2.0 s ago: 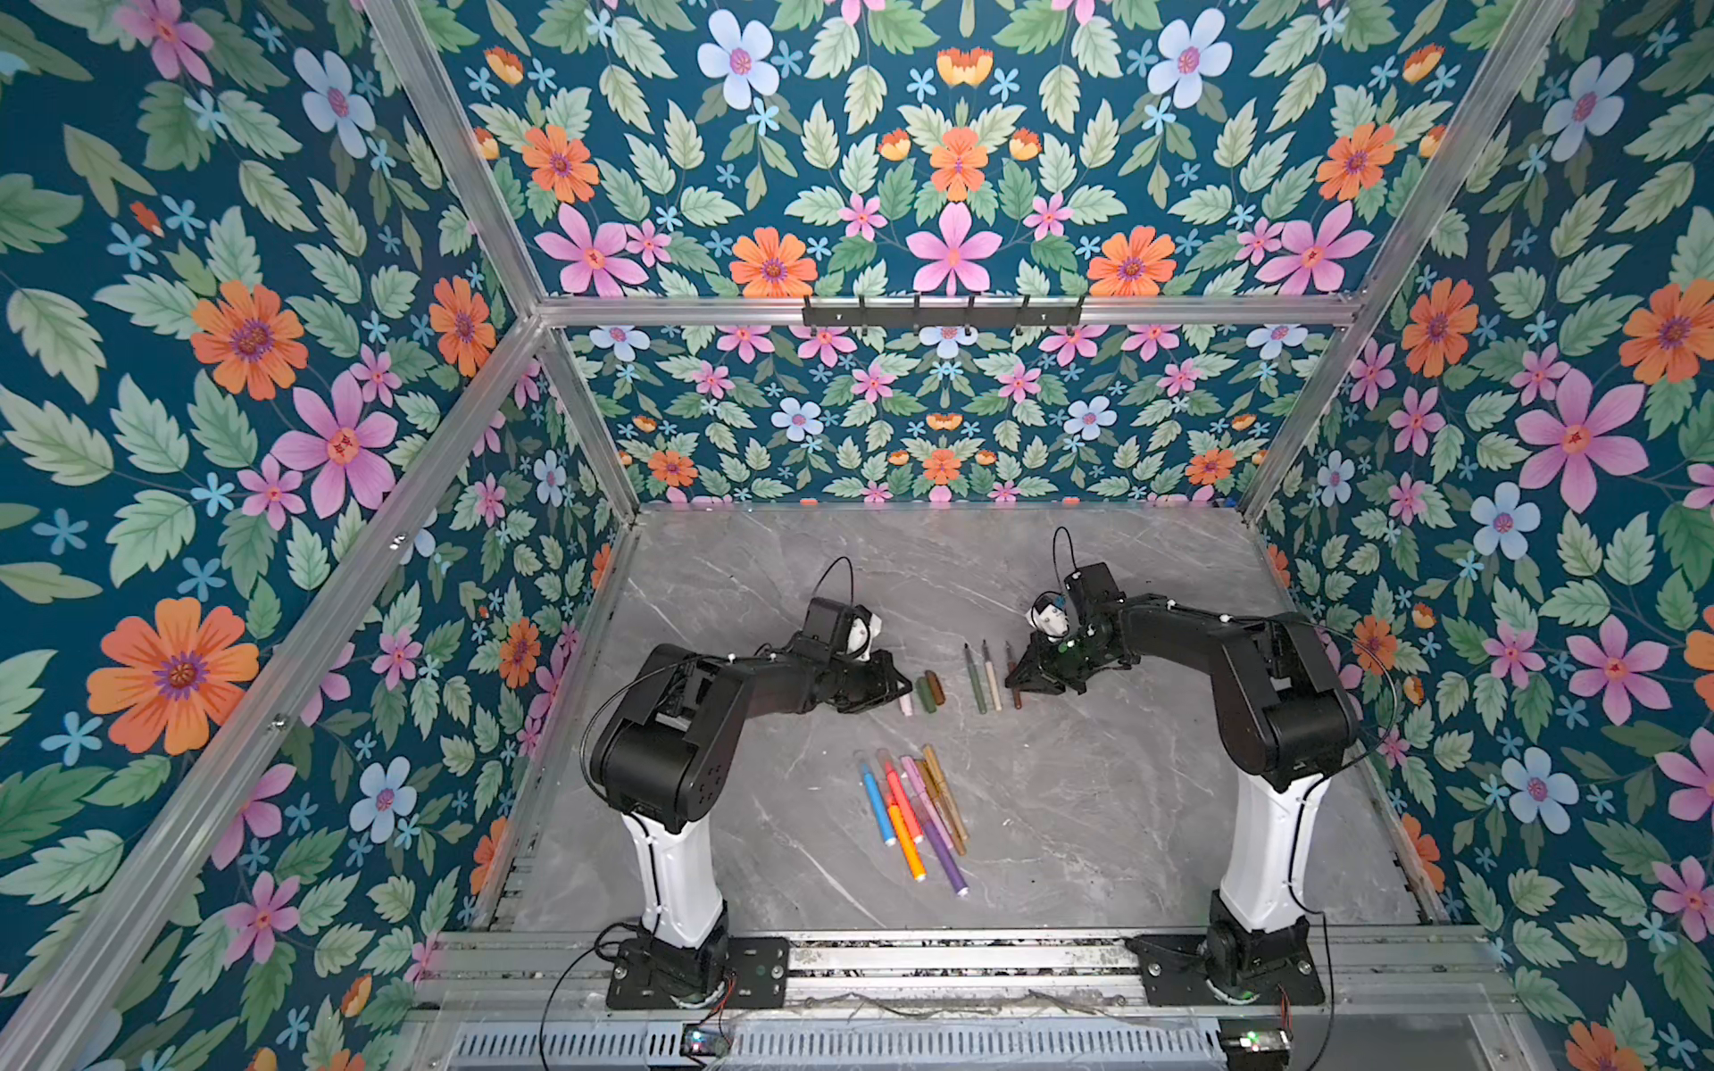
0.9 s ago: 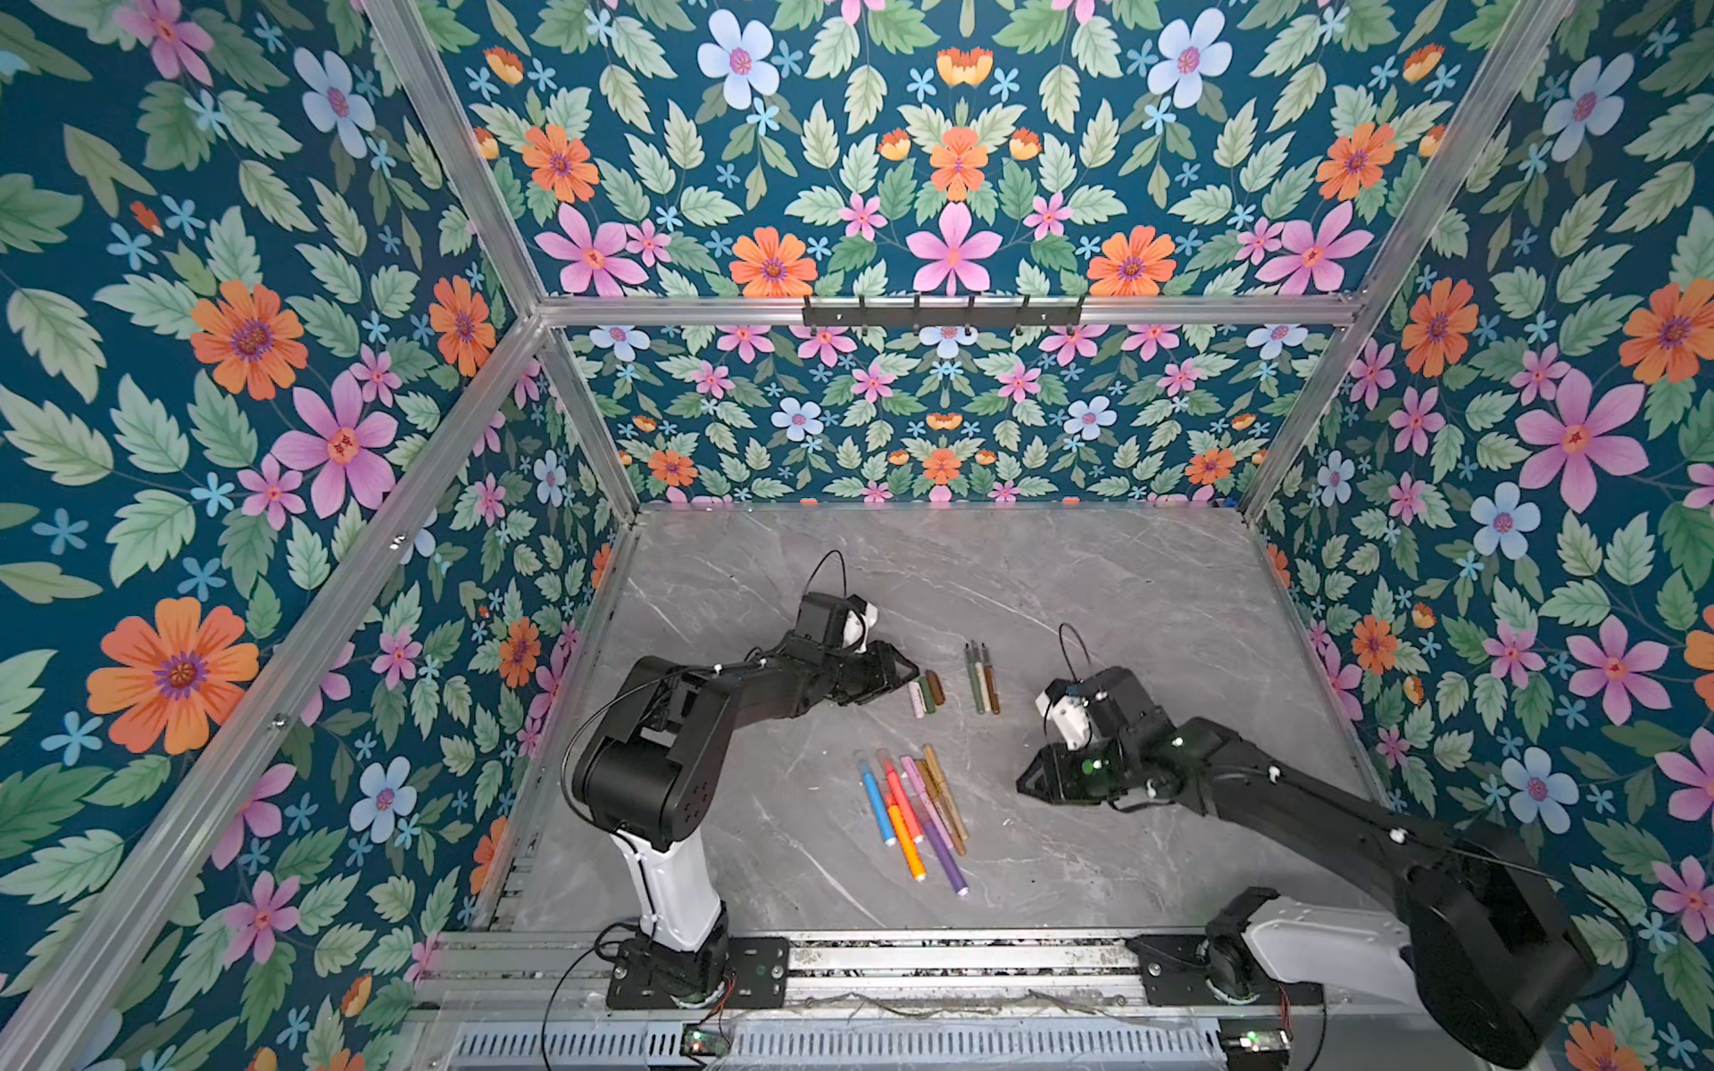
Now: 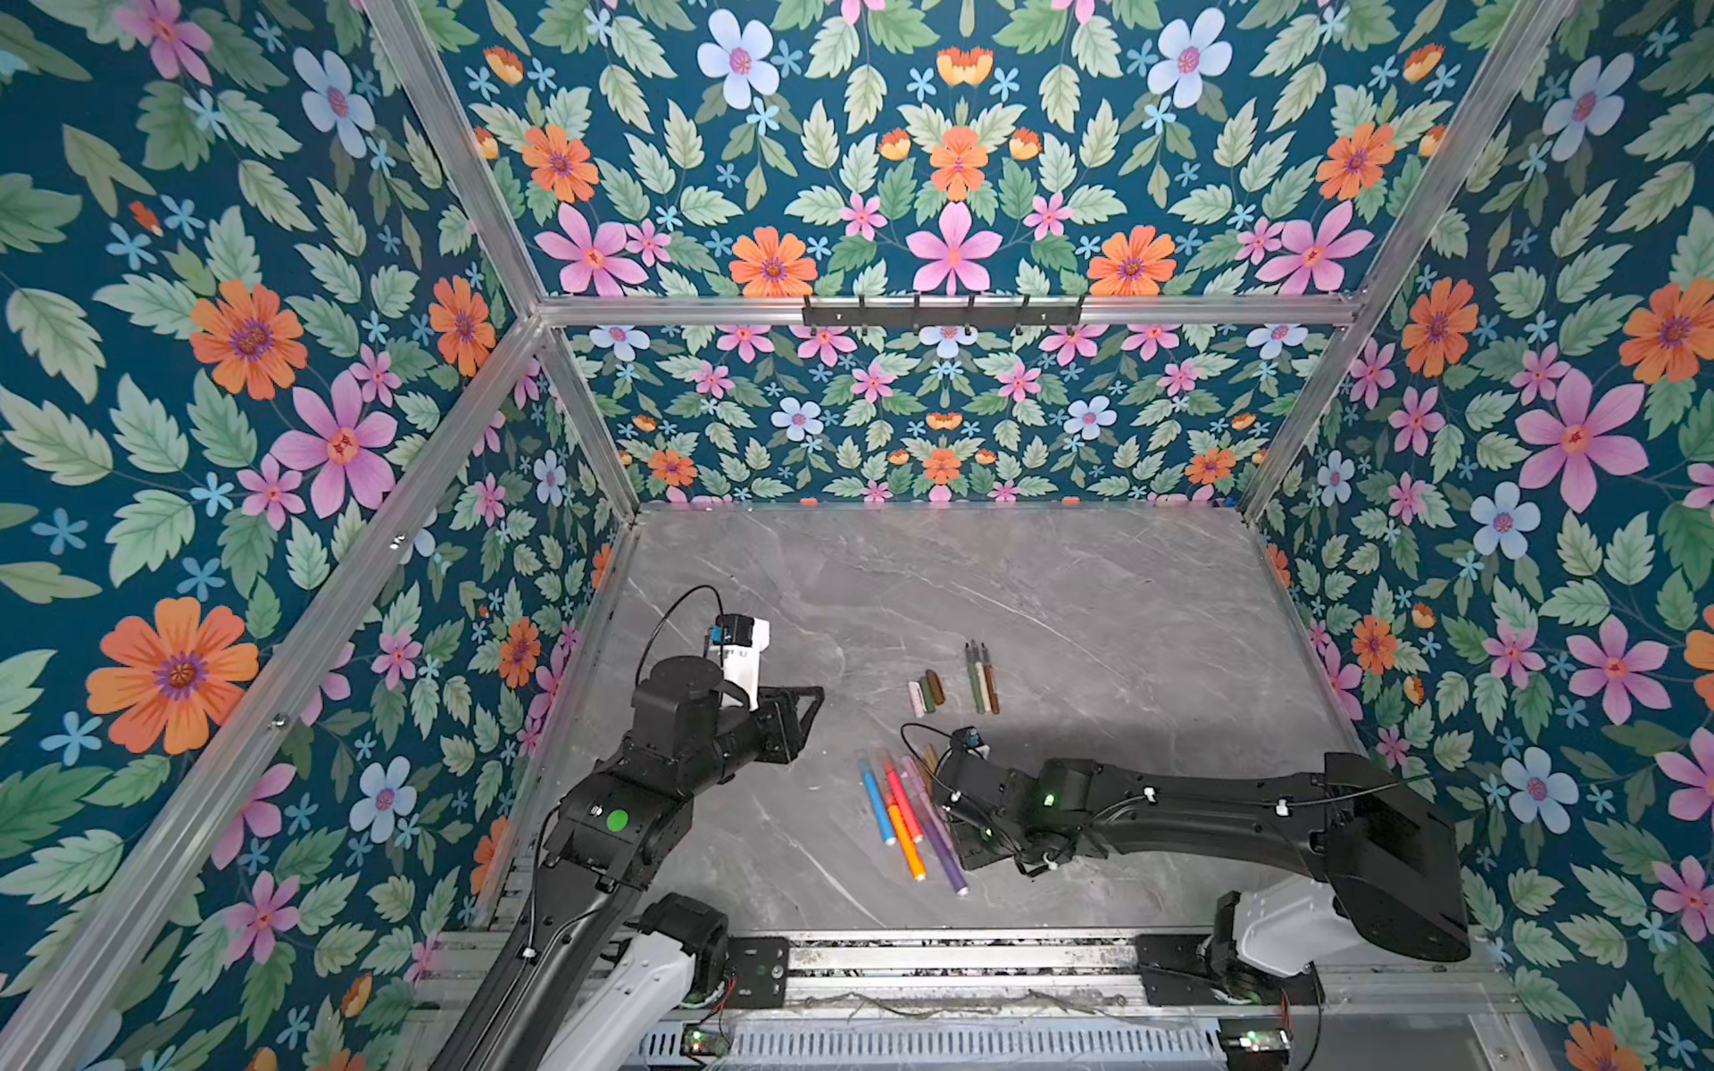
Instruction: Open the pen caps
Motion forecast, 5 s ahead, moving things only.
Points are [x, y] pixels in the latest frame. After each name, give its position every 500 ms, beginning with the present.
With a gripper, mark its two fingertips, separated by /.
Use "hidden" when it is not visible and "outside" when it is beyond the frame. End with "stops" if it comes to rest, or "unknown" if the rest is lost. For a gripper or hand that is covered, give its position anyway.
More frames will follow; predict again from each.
beige pen: [945, 793] hidden hidden hidden hidden hidden [1042, 805] [1043, 800] [1045, 795] [1048, 809] [1038, 841]
beige pen cap: [932, 763] hidden hidden hidden hidden hidden [1039, 770] [1042, 764] [1045, 758] [1035, 736] [968, 646]
robot's left gripper: [801, 694]/[824, 695] [803, 704]/[829, 707] [806, 708]/[832, 710] [807, 708]/[832, 711] [856, 751]/[880, 747] [995, 758]/[1019, 756] [1025, 760]/[1049, 760] [1037, 765]/[1054, 765] [1047, 765]/[1053, 766] [1052, 764]/[1057, 764] [983, 629]/[988, 626]
robot's right gripper: [959, 836]/[977, 831] [951, 820]/[965, 815] [954, 817]/[966, 813] [970, 823]/[982, 819] [1001, 835]/[1004, 834] [1041, 844]/[1044, 843] [1047, 846]/[1050, 846] [1045, 844]/[1048, 844] [1042, 836]/[1057, 834] [1040, 810]/[1045, 809] [1021, 853]/[1026, 852]

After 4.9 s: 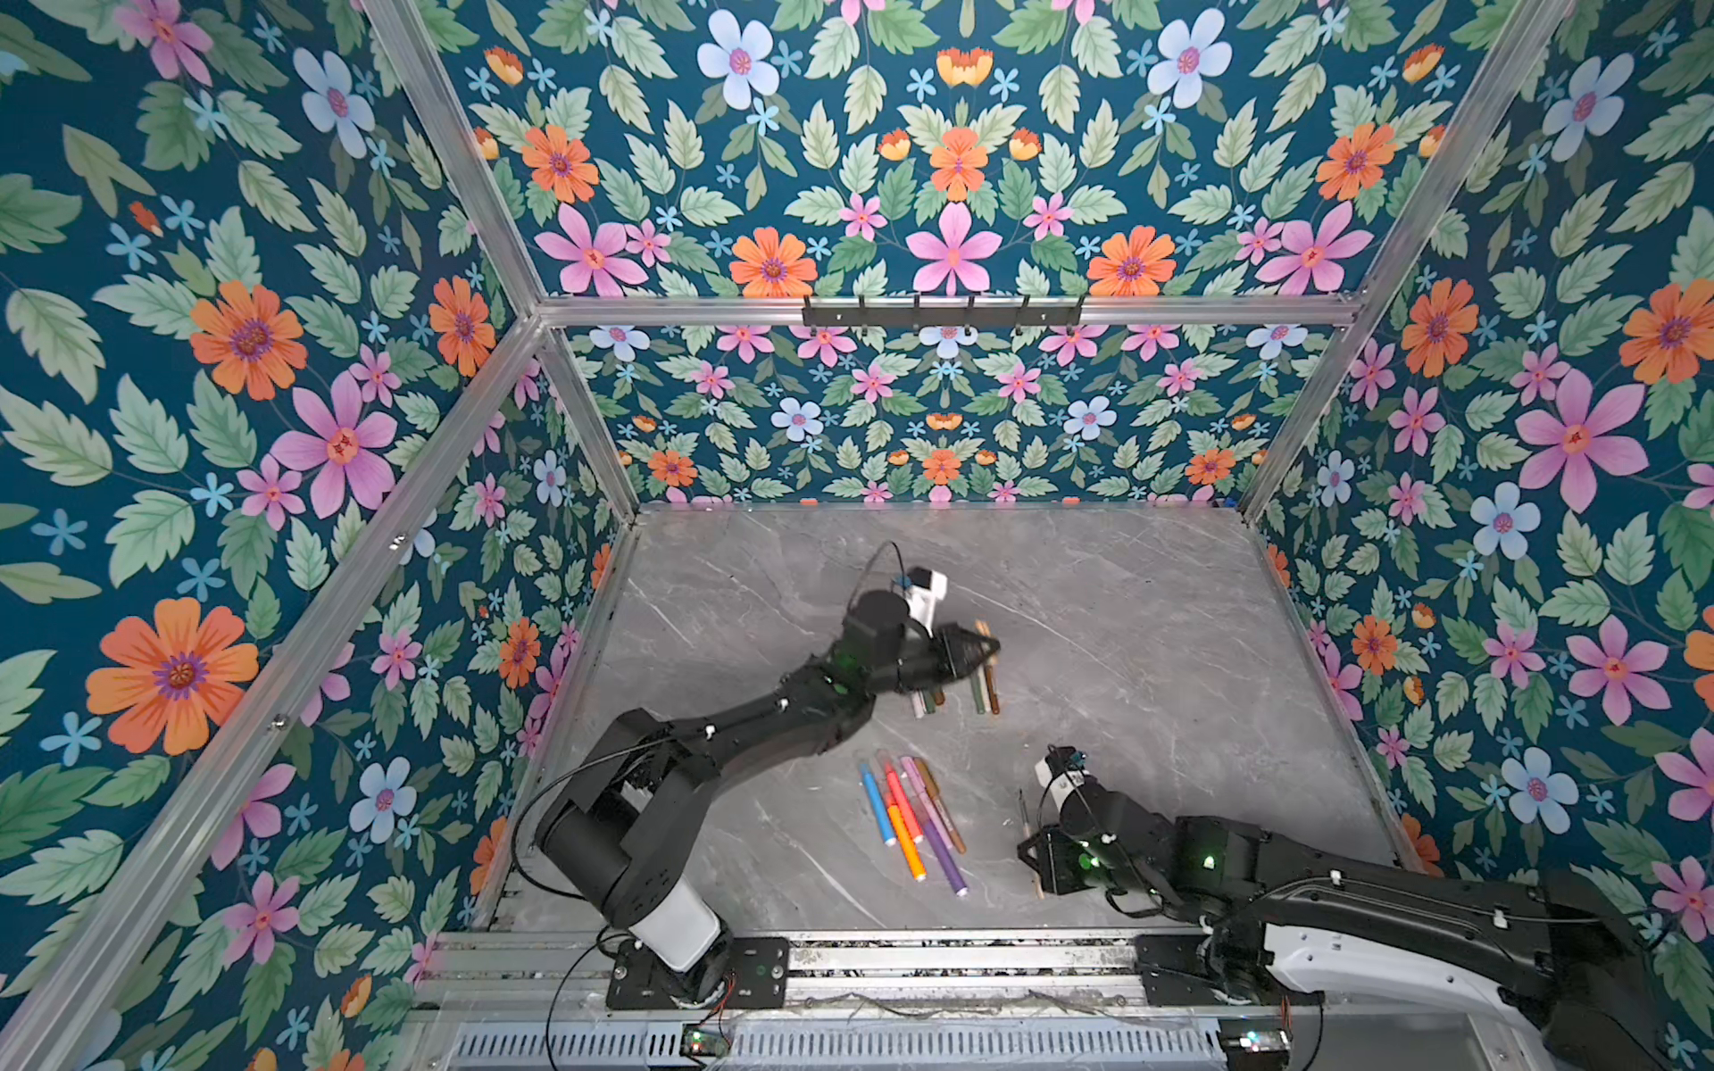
beige pen: [1031, 843] [1066, 833] [1079, 842] [1093, 851] [1095, 848] [1087, 795] [1048, 695] [1020, 684] [999, 680] stops
beige pen cap: [986, 640] [900, 672] [903, 685] [905, 699] stops
robot's left gripper: [1000, 656]/[1005, 655] [905, 680]/[911, 678] [895, 694]/[900, 692] [903, 703]/[908, 701] [900, 705]/[916, 698] [896, 682]/[914, 675] [858, 699]/[883, 695] [849, 708]/[875, 705] [851, 715]/[877, 712] [873, 722]/[897, 716] [894, 703]/[916, 698]
robot's right gripper: [1020, 847]/[1025, 846] [1052, 840]/[1057, 841] [1073, 859]/[1078, 860] [1081, 861]/[1086, 861] [1081, 859]/[1086, 859] [1083, 816]/[1088, 817] [1040, 697]/[1044, 698] [1011, 683]/[1015, 684] [1002, 678]/[1016, 683] [1038, 726]/[1055, 731] [1064, 780]/[1087, 787]

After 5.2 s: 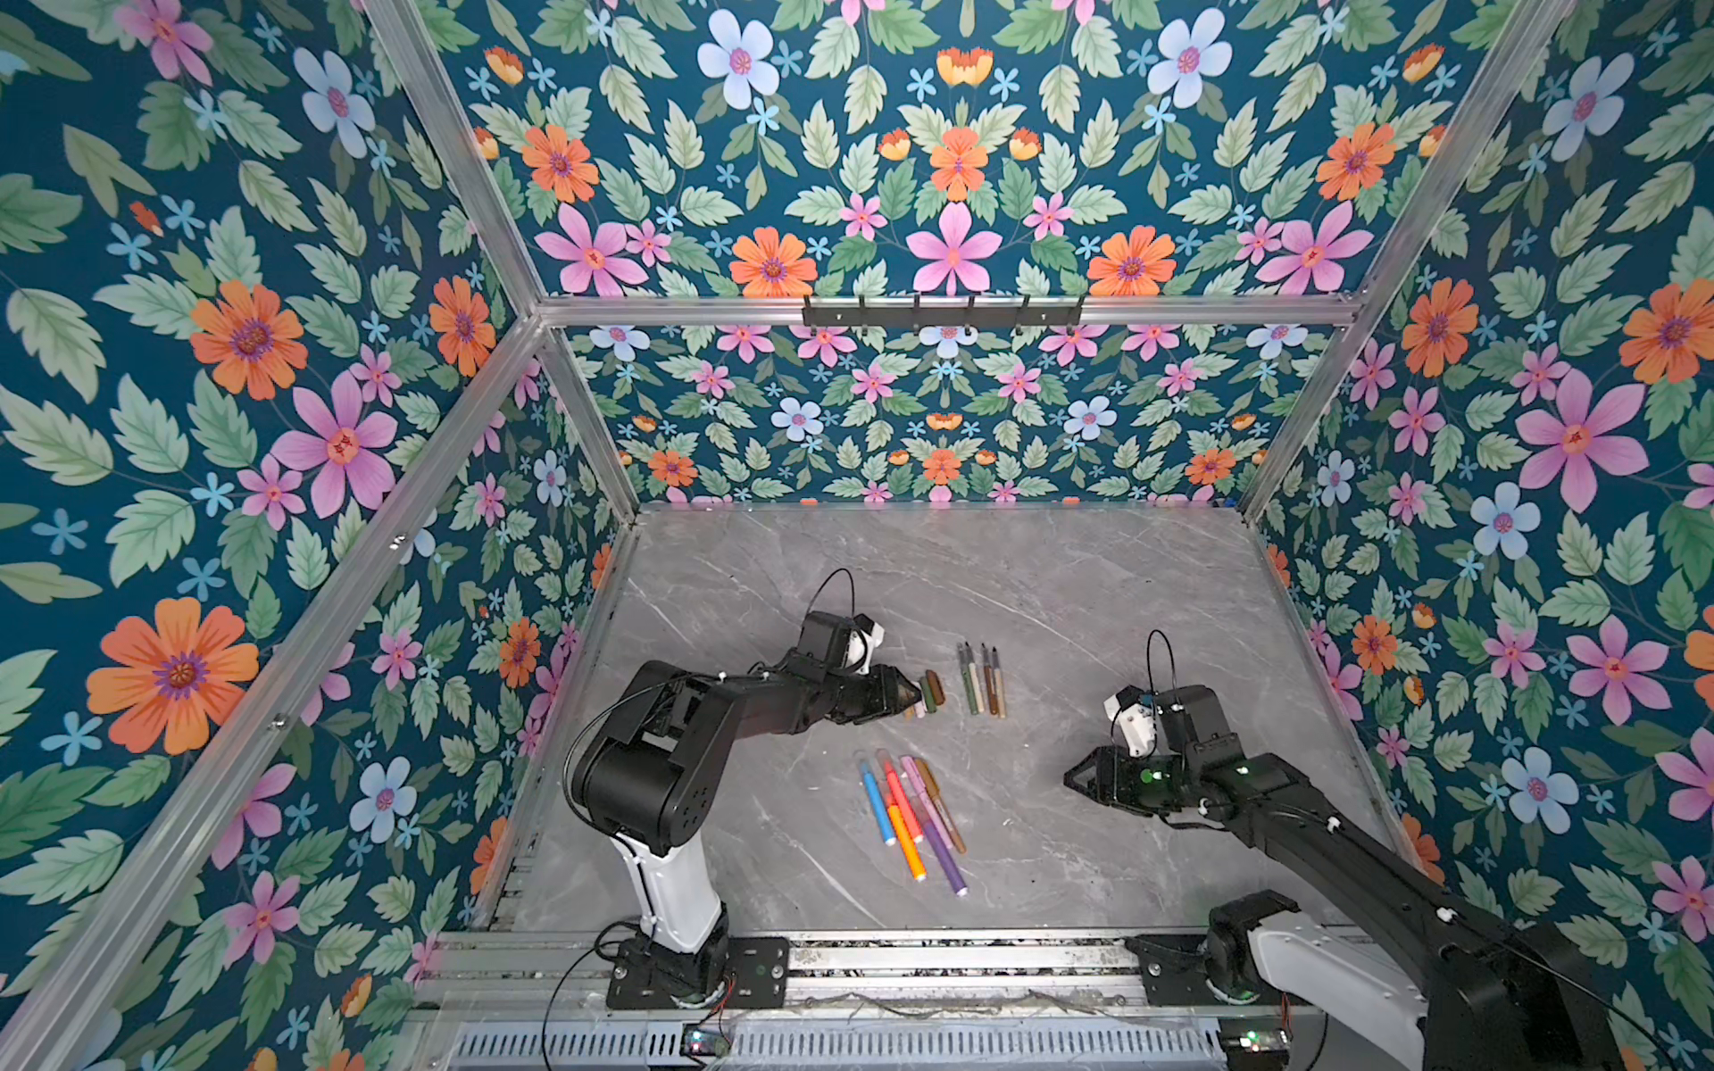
ochre pen: [943, 803] [943, 803] [943, 803] [943, 803] [943, 803] hidden [998, 810] [1013, 807] [1006, 801] [1000, 796] [984, 795]
ochre pen cap: [927, 771] [927, 771] [927, 771] [927, 771] hidden hidden [986, 774] [1003, 766] [1000, 761] [997, 756] [978, 754]
robot's left gripper: [897, 702]/[918, 696] [889, 704]/[911, 697] [815, 675]/[844, 678] [797, 711]/[828, 716] [797, 712]/[828, 717] [808, 717]/[839, 719] [950, 769]/[976, 770] [999, 767]/[1021, 769] [998, 763]/[1022, 766] [1006, 764]/[1011, 764] [964, 776]/[968, 776]
robot's right gripper: [1064, 779]/[1086, 786] [1067, 777]/[1089, 785] [995, 819]/[1012, 816] [949, 806]/[968, 799] [953, 816]/[965, 812] [989, 828]/[992, 828] [1003, 842]/[1006, 842] [1021, 842]/[1024, 842] [1011, 835]/[1014, 834] [1011, 837]/[1031, 834] [1048, 869]/[1068, 875]

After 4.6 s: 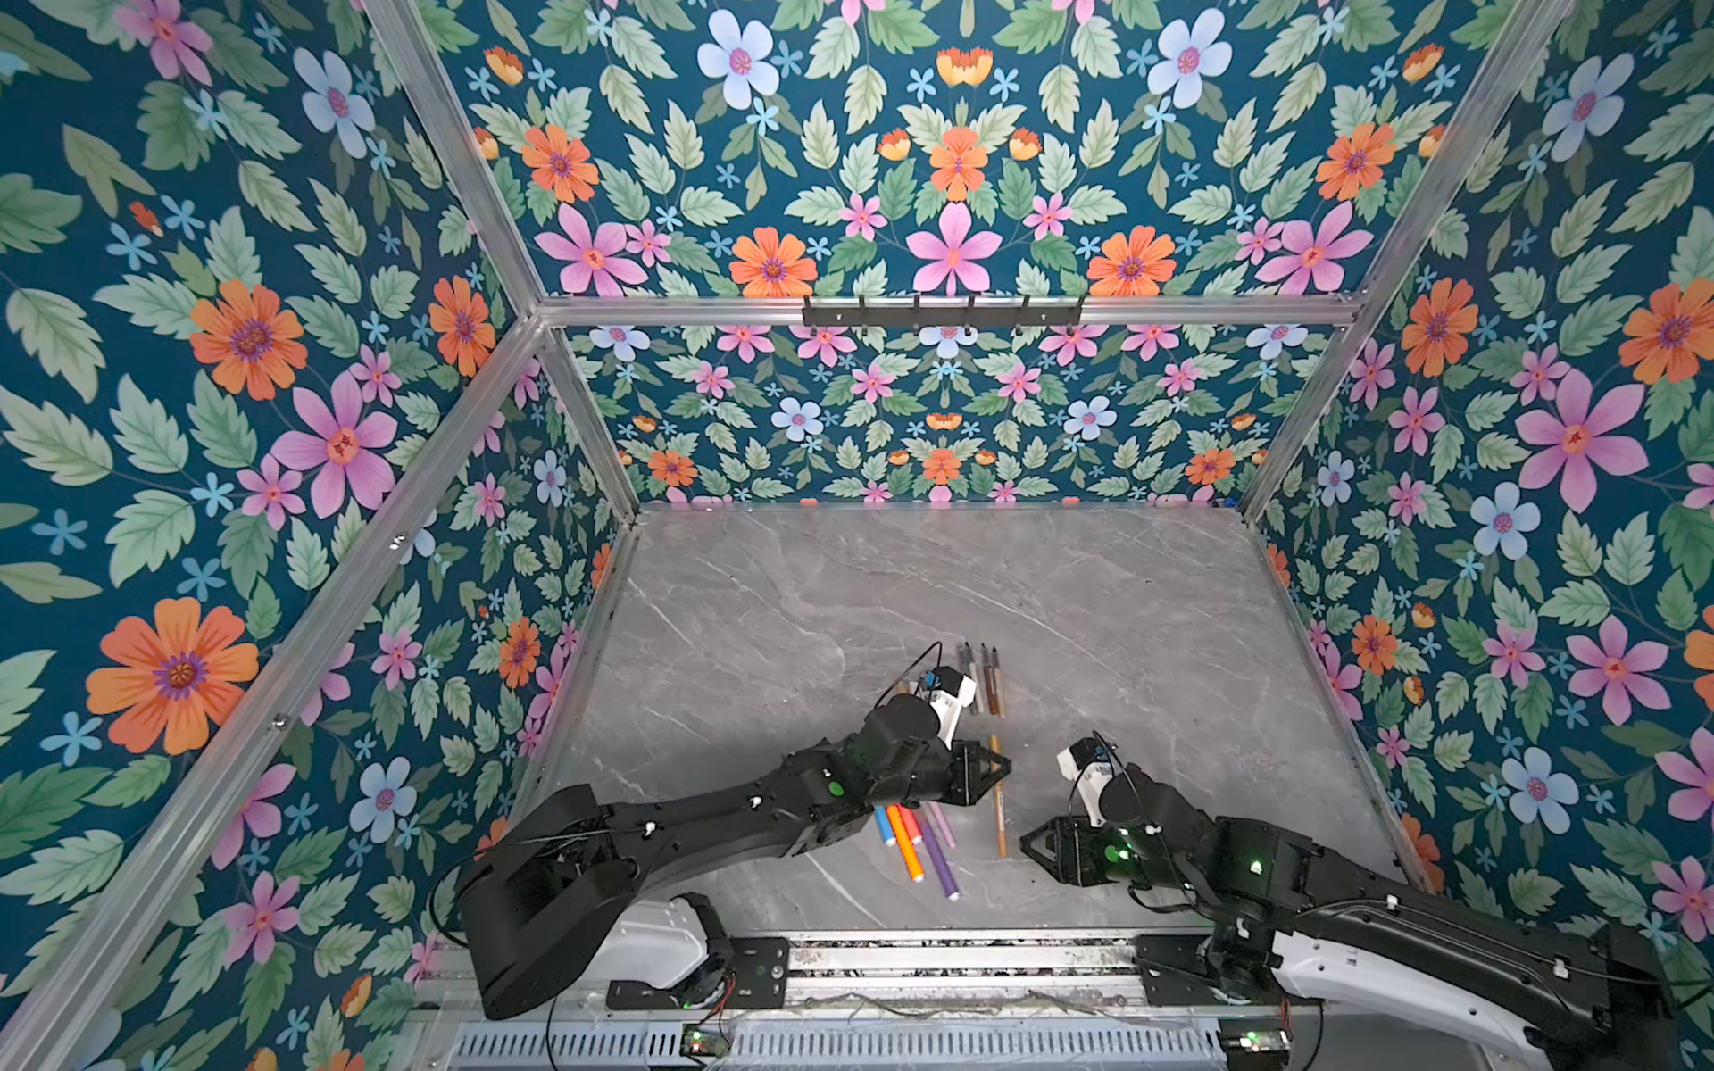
ochre pen: [999, 795] [981, 795] [962, 795] [957, 787] [953, 775] [967, 783] [969, 782] [969, 779] [972, 868] [1018, 874] [1059, 861]
ochre pen cap: [996, 755] [973, 754] [950, 753] [947, 746] [948, 735] [959, 743] [963, 741] [964, 736] [908, 664] [878, 656] [878, 677]
robot's left gripper: [1003, 764]/[1007, 765] [955, 780]/[959, 780] [958, 760]/[962, 760] [977, 746]/[982, 747] [954, 746]/[959, 747] [971, 754]/[976, 754] [979, 749]/[984, 749] [969, 741]/[974, 740] [912, 669]/[916, 667] [889, 657]/[893, 655] [880, 697]/[885, 695]
robot's right gripper: [1021, 845]/[1045, 843] [1051, 866]/[1069, 874] [1070, 882]/[1101, 891] [1068, 880]/[1098, 888] [996, 832]/[1015, 827] [976, 806]/[993, 799] [967, 803]/[982, 797] [966, 803]/[969, 801] [967, 878]/[971, 876] [1015, 891]/[1019, 890] [1056, 875]/[1060, 874]

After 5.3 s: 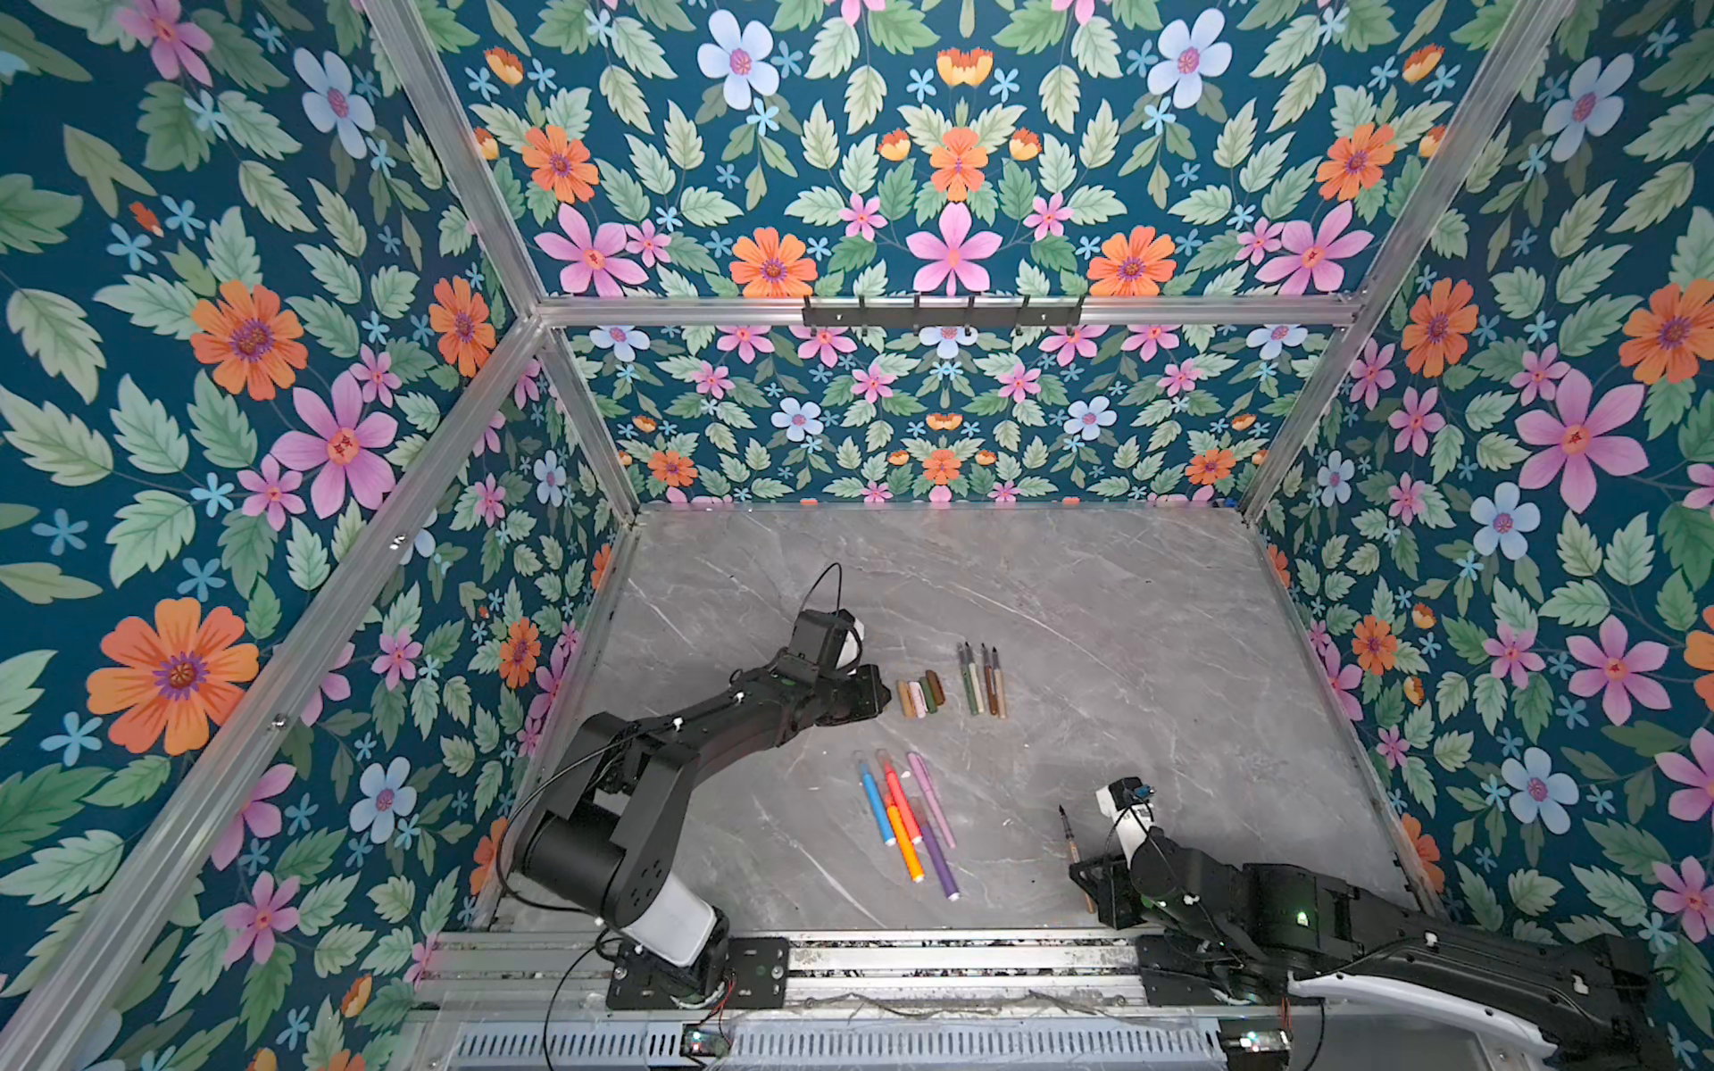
ochre pen: [1077, 859] [1085, 854] [1085, 854] [1085, 854] [1092, 847] [1073, 771] [1034, 680] [1023, 680] [1010, 680] stops
robot's left gripper: [882, 697]/[887, 696] [888, 705]/[892, 704] [889, 704]/[901, 701] [892, 700]/[904, 697] [885, 666]/[896, 664] [779, 674]/[800, 673] [742, 699]/[769, 696] stops
robot's right gripper: [1072, 875]/[1076, 874] [1079, 870]/[1083, 870] [1082, 872]/[1085, 872] [1082, 873]/[1086, 872] [1086, 866]/[1090, 865] [1071, 785]/[1074, 786] [1030, 687]/[1034, 688] [1019, 687]/[1022, 689] [1012, 683]/[1019, 686] [1007, 681]/[1022, 687] [994, 682]/[1008, 690]

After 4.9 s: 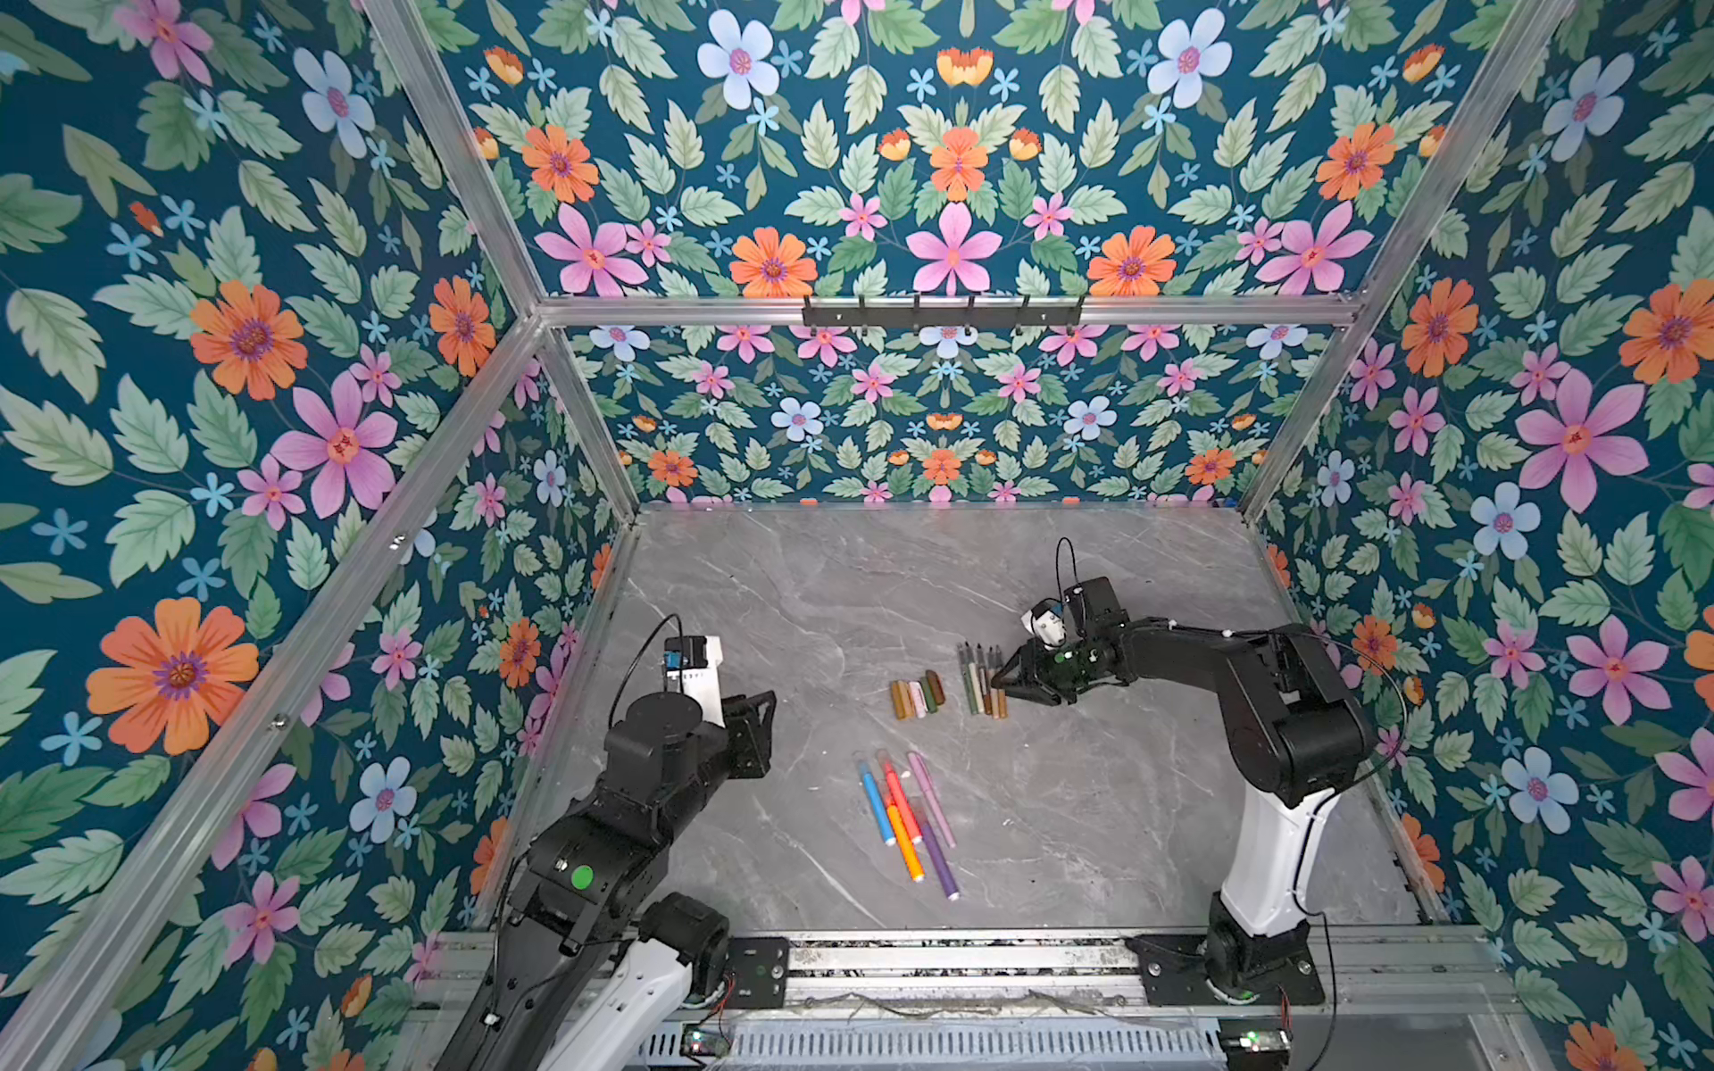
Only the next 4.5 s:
robot's right gripper: [995, 682]/[1008, 690] [991, 681]/[1004, 689] [989, 675]/[1004, 684] [986, 665]/[1001, 675] [982, 662]/[1003, 675] [1002, 668]/[1030, 683] [1033, 710]/[1063, 721] [1033, 771]/[1067, 779] [1003, 816]/[1039, 810] [1009, 810]/[1046, 802]

